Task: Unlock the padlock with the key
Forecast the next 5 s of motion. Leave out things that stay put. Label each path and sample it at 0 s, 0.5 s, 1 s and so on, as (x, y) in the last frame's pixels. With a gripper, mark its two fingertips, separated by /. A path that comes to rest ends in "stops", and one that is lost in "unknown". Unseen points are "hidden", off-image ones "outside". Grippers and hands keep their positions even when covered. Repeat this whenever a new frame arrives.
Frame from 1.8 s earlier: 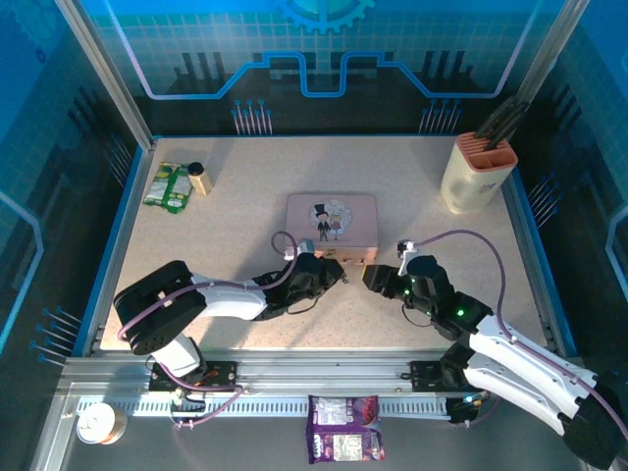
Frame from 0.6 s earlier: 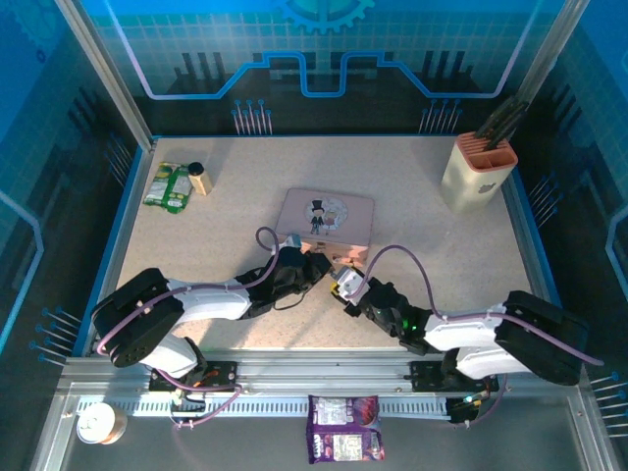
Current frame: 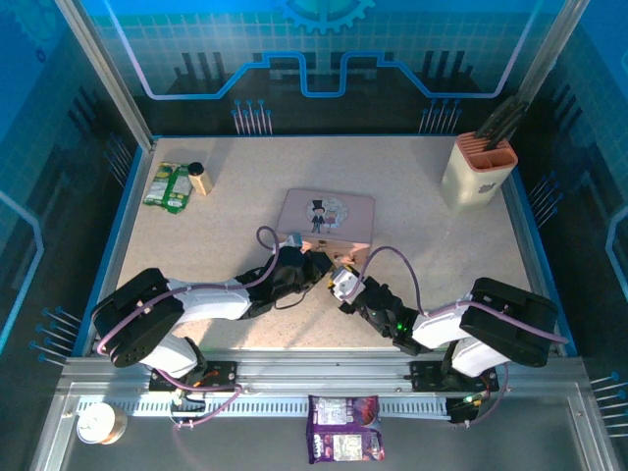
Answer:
robot's left gripper: (329, 261)/(331, 260) (329, 262)/(331, 260) (329, 262)/(331, 260) (330, 262)/(332, 260) (331, 266)/(333, 264) (331, 267)/(334, 266) (324, 270)/(327, 269) (322, 268)/(325, 267) (321, 269)/(329, 268) (291, 261)/(314, 259) (271, 216)/(299, 212)
robot's right gripper: (333, 276)/(340, 268) (334, 275)/(338, 269) (334, 274)/(337, 271) (335, 274)/(336, 274) (336, 280)/(336, 279) (337, 280)/(344, 279) (354, 280)/(371, 279) (359, 287)/(378, 289) (356, 284)/(375, 286) (348, 282)/(367, 282) (332, 274)/(351, 273)

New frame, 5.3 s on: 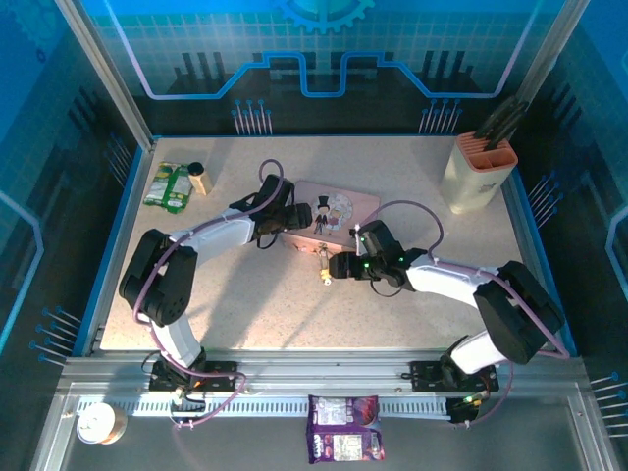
brass padlock: (325, 264) (327, 264) (328, 264) (328, 264) (330, 265) (331, 265) stops
robot's left gripper: (278, 220)/(304, 217) (279, 228)/(304, 223) (279, 232)/(304, 225) (279, 232)/(304, 225) stops
robot's right gripper: (332, 267)/(351, 267) (341, 257)/(358, 258) (328, 273)/(340, 273) (324, 274)/(335, 273) (325, 269)/(333, 268) (327, 269)/(330, 269) (332, 271)/(335, 271) (335, 272)/(339, 272) (335, 275)/(341, 275) (340, 284)/(345, 284) (335, 284)/(344, 283)

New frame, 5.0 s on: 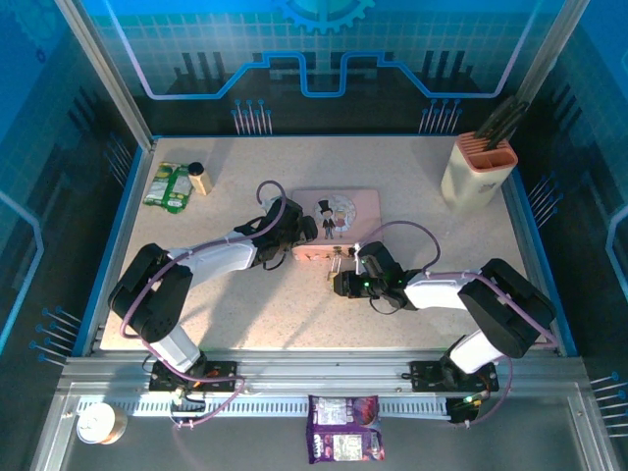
pink tin box: (337, 224) (337, 224) (337, 224) (337, 224) (337, 224) (337, 224) (344, 219) (346, 216) stops
brass padlock: (335, 268) (335, 268) (334, 268) (333, 266) (337, 269) (341, 269) (354, 263) (360, 253) (367, 243) (373, 233) (370, 244)
small silver key: (333, 286) (333, 286) (332, 285) (330, 283) (336, 287) (341, 287) (354, 282) (359, 270) (363, 259) (367, 247) (367, 261)
robot's left gripper: (283, 236)/(308, 228) (283, 236)/(308, 228) (283, 236)/(308, 228) (282, 236)/(308, 228) (283, 235)/(308, 227) (283, 235)/(309, 227) (291, 237)/(317, 230) (300, 237)/(326, 230) (309, 237)/(335, 231) stops
robot's right gripper: (335, 284)/(344, 283) (333, 283)/(344, 282) (331, 275)/(343, 274) (328, 273)/(337, 272) (335, 278)/(341, 277) (342, 277)/(346, 277) (357, 269)/(360, 269) (361, 262)/(363, 262) (366, 250)/(368, 251) (370, 240)/(372, 241) (372, 251)/(374, 251)

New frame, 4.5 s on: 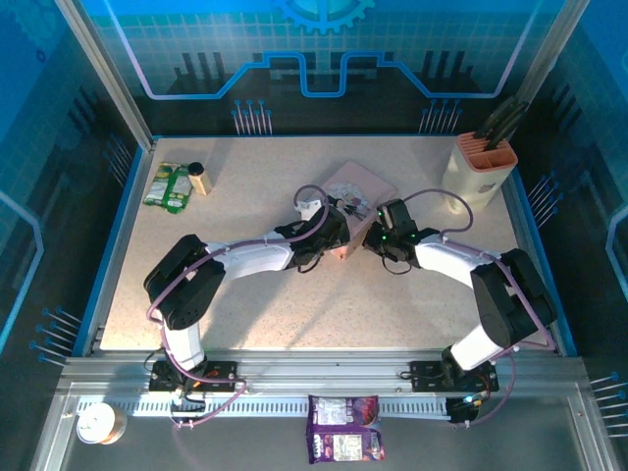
pink tin box: (349, 210) (350, 213) (352, 216) (352, 217) (355, 216) (354, 215) (353, 214) (352, 213) (352, 219) (352, 225) (352, 230)
brass padlock: (373, 233) (370, 244) (370, 252) (372, 253) (376, 252) (377, 248) (377, 242) (378, 236) (378, 244) (379, 252) (380, 258)
small silver key: (367, 247) (367, 261) (368, 272) (371, 273) (372, 270) (372, 264) (373, 258) (373, 252) (374, 261) (376, 270) (379, 277)
robot's left gripper: (313, 237)/(339, 230) (311, 236)/(337, 229) (296, 236)/(323, 229) (295, 236)/(322, 229) (300, 238)/(327, 231) (306, 238)/(333, 232) (307, 237)/(334, 231) (307, 237)/(334, 231) (308, 237)/(336, 231) (323, 194)/(357, 197) (351, 203)/(382, 218)
robot's right gripper: (370, 240)/(372, 241) (372, 250)/(374, 251) (369, 265)/(372, 265) (371, 264)/(374, 265) (373, 261)/(375, 262) (374, 254)/(376, 255) (375, 245)/(377, 246) (377, 245)/(379, 246) (382, 242)/(384, 243) (386, 260)/(388, 260) (374, 270)/(376, 270)

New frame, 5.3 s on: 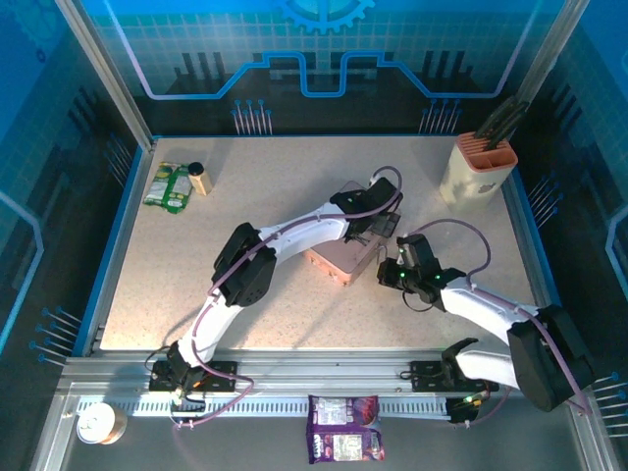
pink tin box: (352, 233) (348, 233) (348, 235) (346, 235) (344, 235) (341, 236) (336, 238) stops
brass padlock: (383, 262) (383, 261) (388, 260) (391, 255) (394, 250) (396, 250) (396, 267) (396, 277) stops
small silver key: (382, 281) (381, 278) (386, 276) (386, 269) (387, 263) (388, 262) (390, 280) (390, 292) stops
robot's left gripper: (354, 206)/(384, 221) (345, 211)/(376, 221) (342, 213)/(373, 222) (341, 213)/(371, 221) (338, 213)/(369, 220) (333, 215)/(366, 222) (287, 218)/(321, 219) (254, 240)/(287, 238) (244, 238)/(278, 236) (217, 233)/(255, 230) (192, 229)/(229, 226)
robot's right gripper: (381, 271)/(383, 271) (383, 268)/(384, 268) (386, 266)/(388, 267) (382, 261)/(383, 262) (381, 253)/(383, 254) (396, 249)/(397, 251) (396, 270)/(398, 271) (390, 285)/(392, 286) (389, 278)/(407, 287) (403, 252)/(437, 263) (416, 240)/(453, 238)

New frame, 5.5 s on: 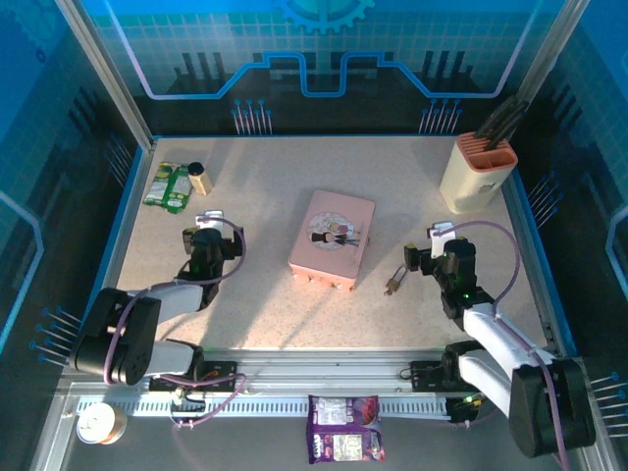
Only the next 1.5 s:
robot's right gripper: (413, 245)/(448, 239) (409, 231)/(443, 226) (407, 225)/(439, 220) (413, 217)/(447, 216)

